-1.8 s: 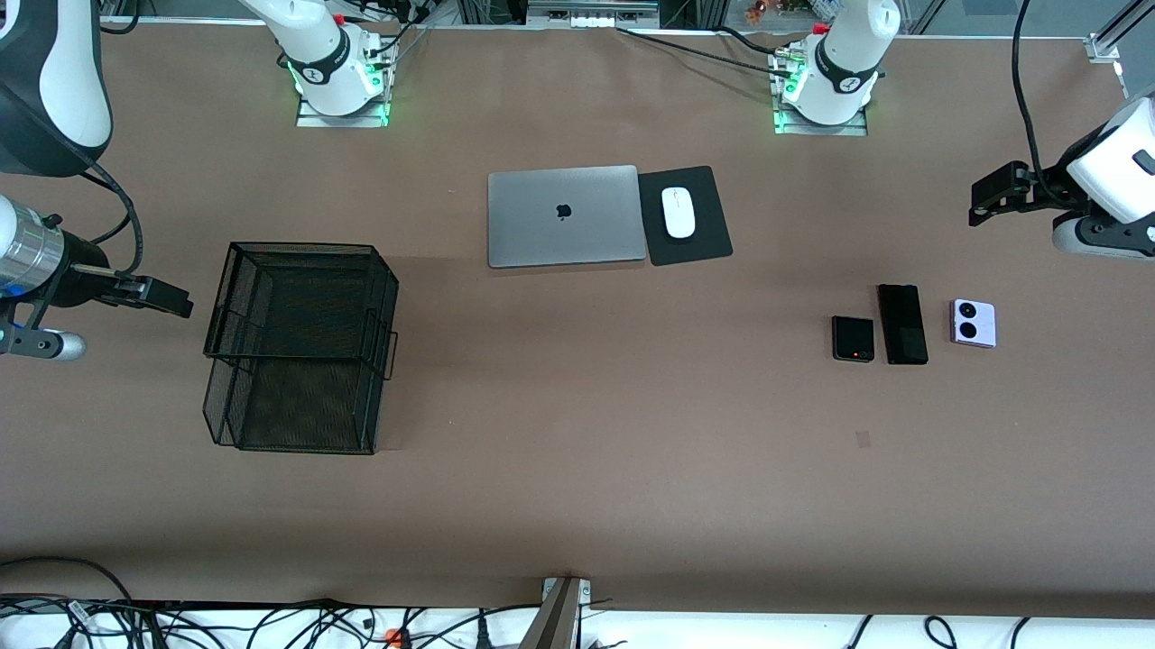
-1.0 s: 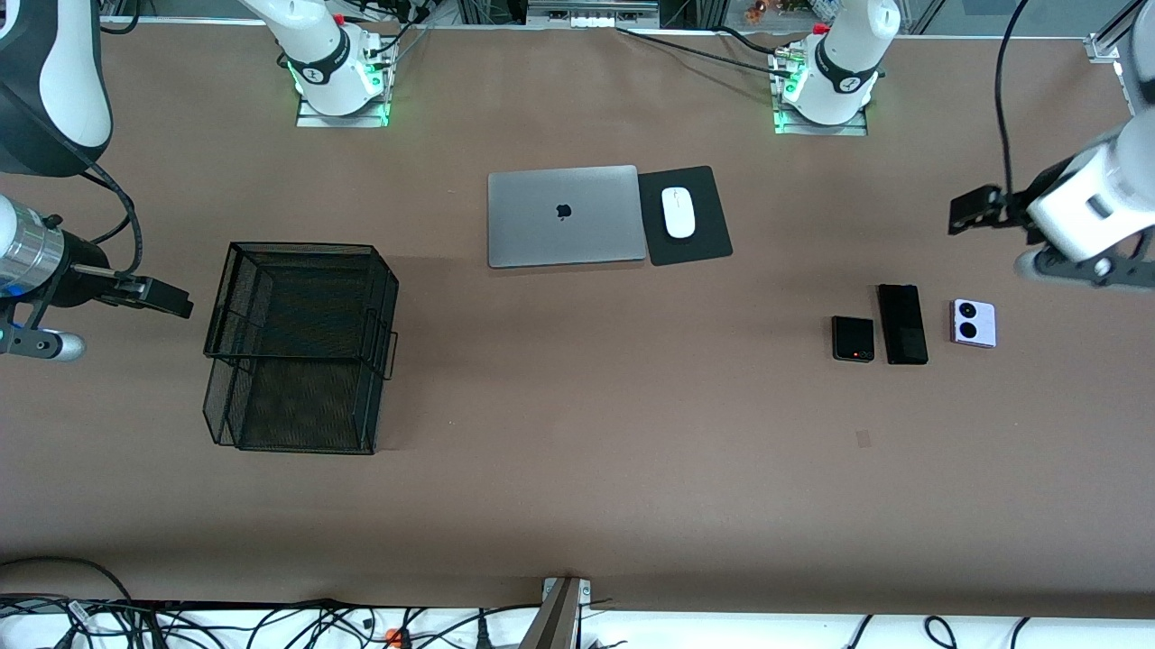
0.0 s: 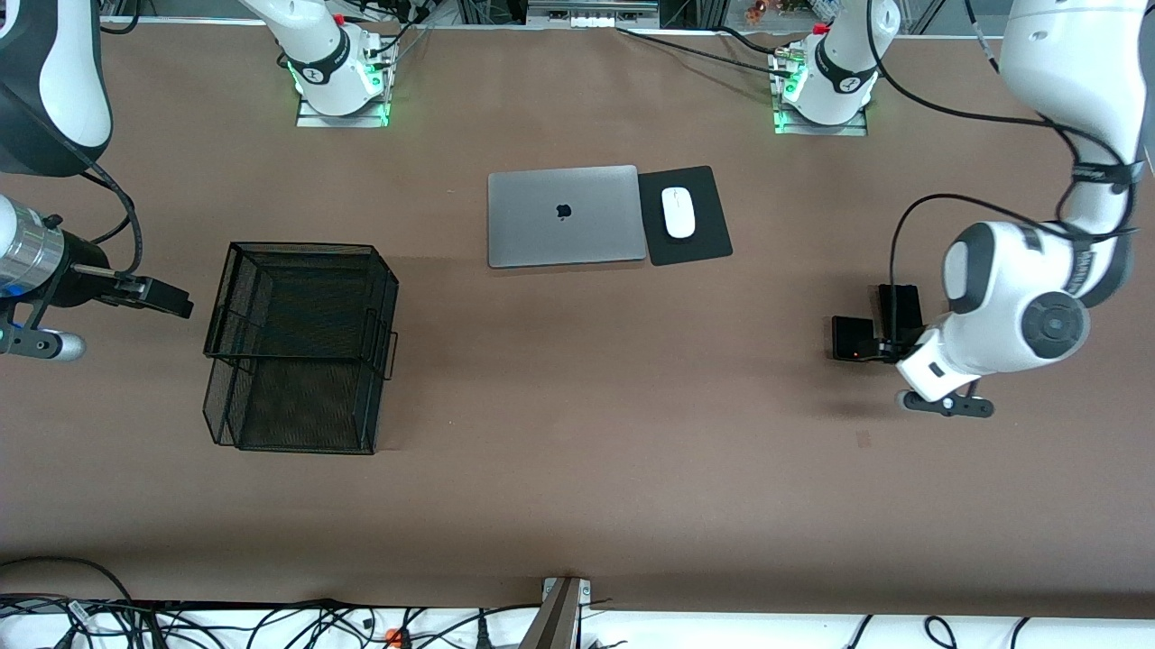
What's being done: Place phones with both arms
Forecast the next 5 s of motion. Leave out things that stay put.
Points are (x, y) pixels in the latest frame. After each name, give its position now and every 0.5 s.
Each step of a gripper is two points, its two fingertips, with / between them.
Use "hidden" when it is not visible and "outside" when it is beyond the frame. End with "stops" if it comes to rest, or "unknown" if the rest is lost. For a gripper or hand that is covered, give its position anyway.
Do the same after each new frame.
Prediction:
small square black phone: (852, 339) (852, 339) (852, 339) (852, 339) (852, 339) (852, 339) (849, 341) (810, 352) hidden hidden hidden
robot's left gripper: (863, 357)/(915, 362) (839, 350)/(886, 354) (832, 337)/(878, 341) (829, 336)/(875, 339) (825, 341)/(870, 342) (830, 343)/(867, 344) (831, 343)/(870, 343) (769, 353)/(809, 354) (652, 356)/(692, 355) (568, 353)/(606, 352) (542, 357)/(580, 358)

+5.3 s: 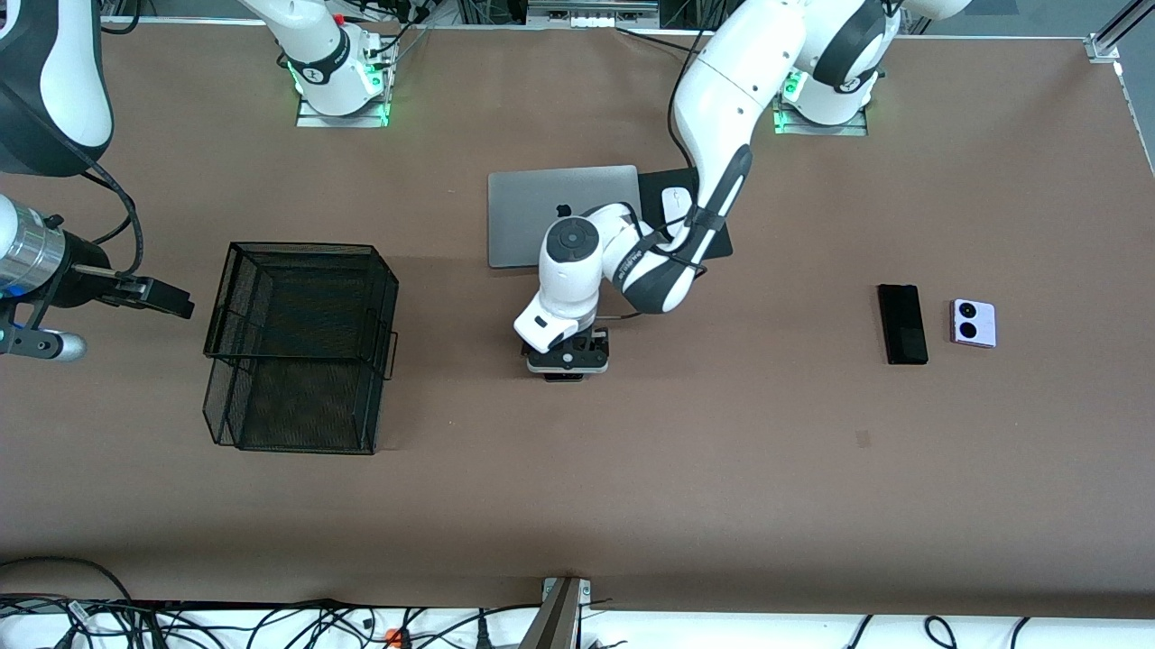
robot's left gripper: (539, 361)/(586, 361) (573, 370)/(622, 365) (691, 362)/(743, 363) (809, 342)/(864, 351) (878, 331)/(932, 341) (905, 320)/(957, 324) (889, 323)/(938, 325) (882, 330)/(929, 330) stops
robot's right gripper: (123, 301)/(187, 312) (122, 302)/(186, 313) (209, 300)/(273, 308) (365, 331)/(422, 342) (511, 350)/(560, 358) (535, 346)/(582, 350) (536, 352)/(583, 352) (541, 349)/(587, 348) (541, 350)/(587, 349) (545, 353)/(583, 351) (499, 366)/(541, 368)

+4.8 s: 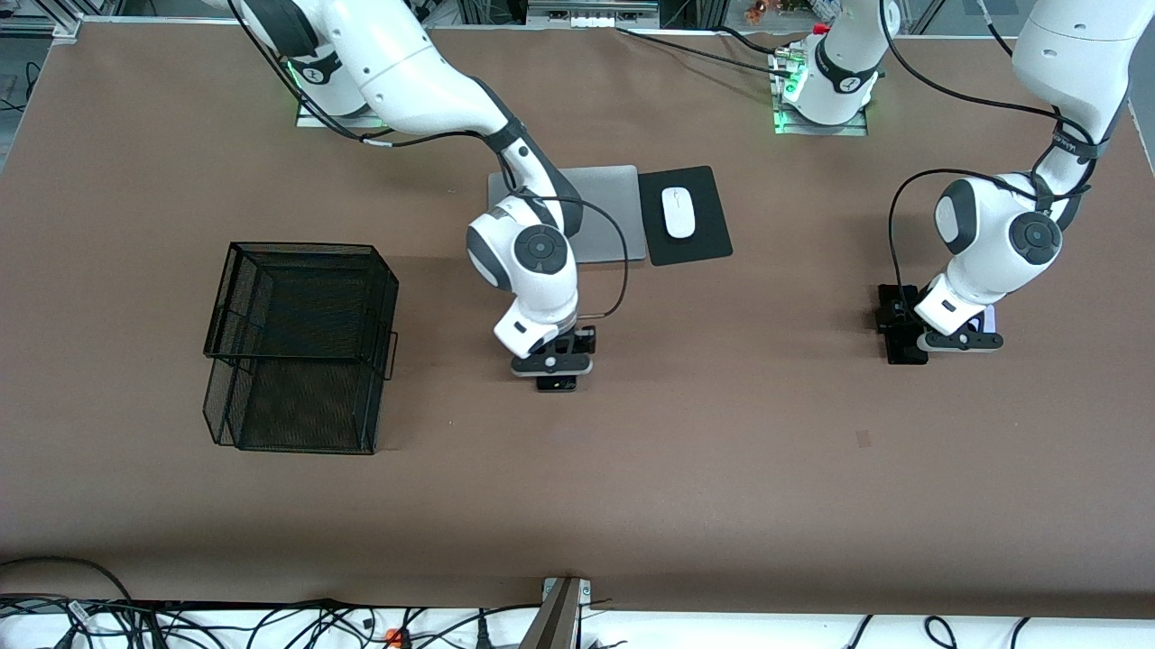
small square black phone: (556, 368) hidden hidden (275, 282) (265, 285) stops
long black smartphone: (902, 324) (902, 324) (902, 324) (903, 325) (903, 327) (896, 330) (864, 338) (750, 336) (653, 335) (601, 352) (596, 354)
robot's left gripper: (881, 329)/(927, 330) (882, 329)/(927, 330) (881, 331)/(926, 331) (883, 333)/(923, 333) (885, 334)/(922, 333) (879, 336)/(915, 335) (850, 351)/(888, 348) (727, 347)/(765, 344) (630, 342)/(669, 343) (579, 359)/(617, 359) (574, 365)/(612, 361)
robot's right gripper: (533, 361)/(572, 361) (385, 356)/(434, 357) (278, 297)/(328, 301) (258, 259)/(303, 266) (250, 270)/(293, 277) (240, 272)/(283, 280) (242, 273)/(285, 281) (235, 274)/(287, 283) (213, 282)/(269, 292) (219, 288)/(276, 300) (238, 304)/(294, 315)

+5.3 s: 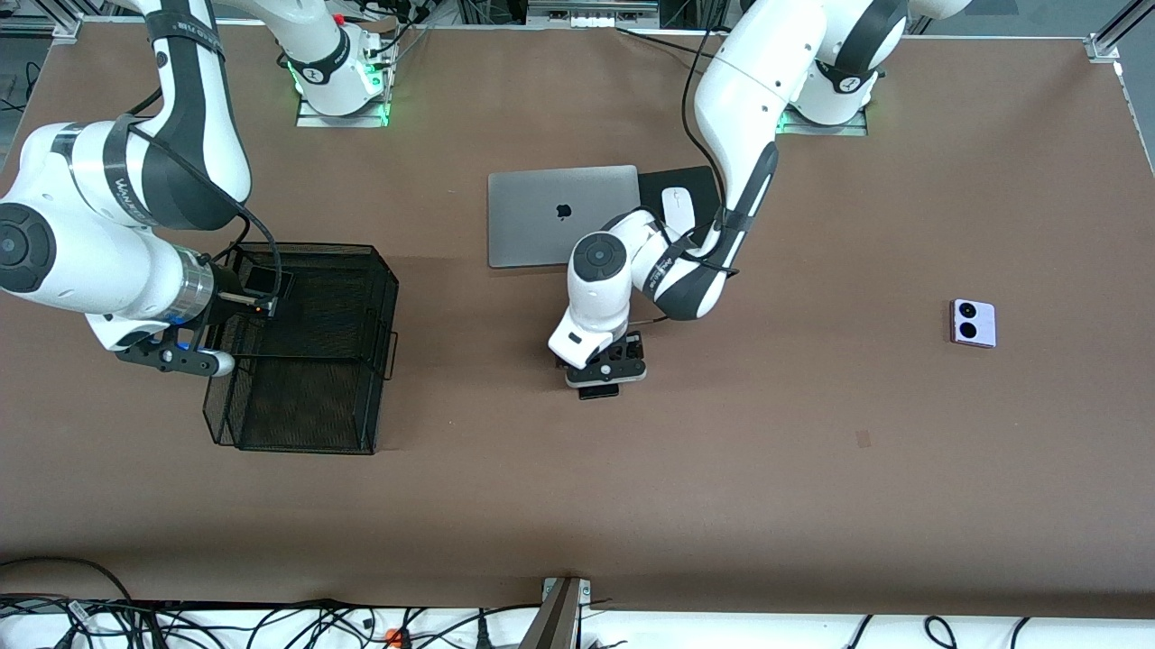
long black smartphone: (594, 355) (594, 355) (594, 355) (594, 355) (594, 355) (594, 355) (594, 355) (594, 355) (596, 356) (593, 358) (523, 373)
robot's left gripper: (573, 369)/(620, 364) (621, 373)/(672, 367) (726, 357)/(779, 362) (859, 343)/(914, 361) (950, 328)/(1002, 350) (968, 324)/(1019, 340) (965, 319)/(1013, 331) (962, 320)/(1010, 330) (957, 321)/(1004, 327) (953, 322)/(998, 328) (949, 323)/(995, 328)
robot's right gripper: (240, 304)/(296, 315) (278, 310)/(332, 321) (442, 322)/(498, 330) (561, 323)/(612, 324) (574, 346)/(622, 341) (572, 353)/(618, 344) (573, 351)/(618, 342) (572, 352)/(616, 343) (573, 353)/(617, 344) (578, 355)/(614, 347) (502, 363)/(546, 359)

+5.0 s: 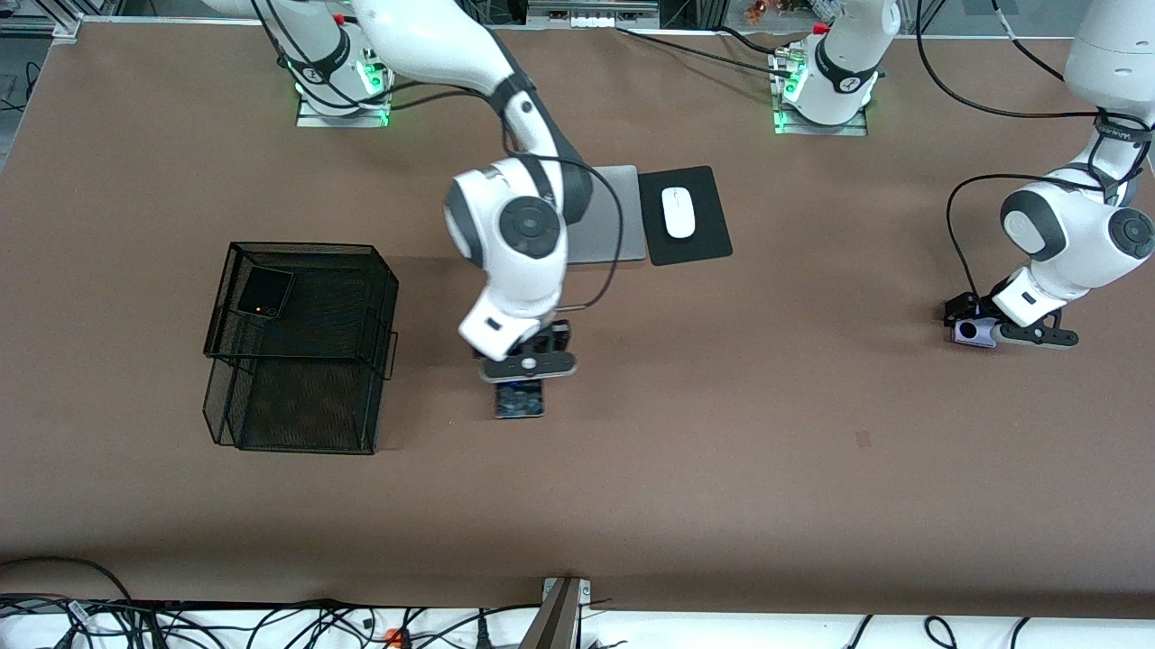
long black smartphone: (520, 373) (446, 337) (372, 301) (312, 272) (318, 282) (325, 291) stops
lilac folded flip phone: (975, 323) (950, 331) (926, 339) (906, 346) hidden (646, 337) hidden hidden hidden (576, 344) (576, 344)
robot's left gripper: (949, 323)/(994, 328) (951, 326)/(991, 330) (934, 335)/(973, 337) (860, 352)/(899, 351) (741, 334)/(784, 332) (632, 332)/(674, 326) (589, 350)/(630, 345) (556, 348)/(596, 346) (551, 347)/(596, 345) (589, 361)/(639, 356) (710, 375)/(762, 368)
robot's right gripper: (496, 363)/(541, 359) (349, 342)/(400, 339) (290, 280)/(337, 283) (292, 265)/(336, 270) (291, 277)/(335, 283) (308, 283)/(349, 291) (309, 286)/(351, 294) (305, 288)/(355, 297) (287, 302)/(342, 311) (319, 317)/(375, 322) (449, 336)/(503, 343)

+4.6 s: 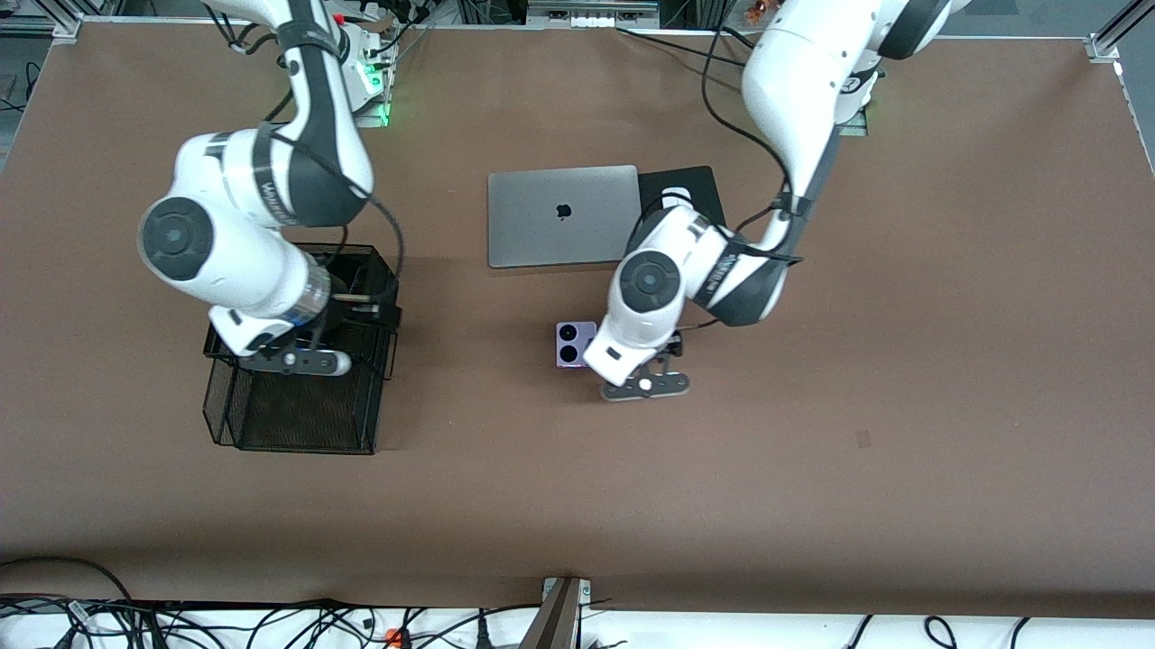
lilac folded flip phone: (576, 344) (576, 344) hidden hidden hidden hidden hidden hidden (442, 368) (359, 380) (271, 391)
robot's left gripper: (607, 362)/(657, 356) (740, 377)/(794, 370) (895, 332)/(963, 331) (955, 263)/(1032, 266) (969, 208)/(1049, 212) (972, 198)/(1052, 201) (971, 195)/(1052, 199) (970, 192)/(1050, 196) (955, 190)/(1032, 195) stops
robot's right gripper: (340, 323)/(395, 327) (476, 340)/(529, 348) (550, 361)/(599, 367) (553, 361)/(602, 365) (552, 358)/(599, 361) (553, 356)/(600, 358) (554, 351)/(600, 354) (556, 352)/(595, 354) (466, 361)/(512, 368) (328, 385)/(379, 387) (249, 399)/(297, 400)

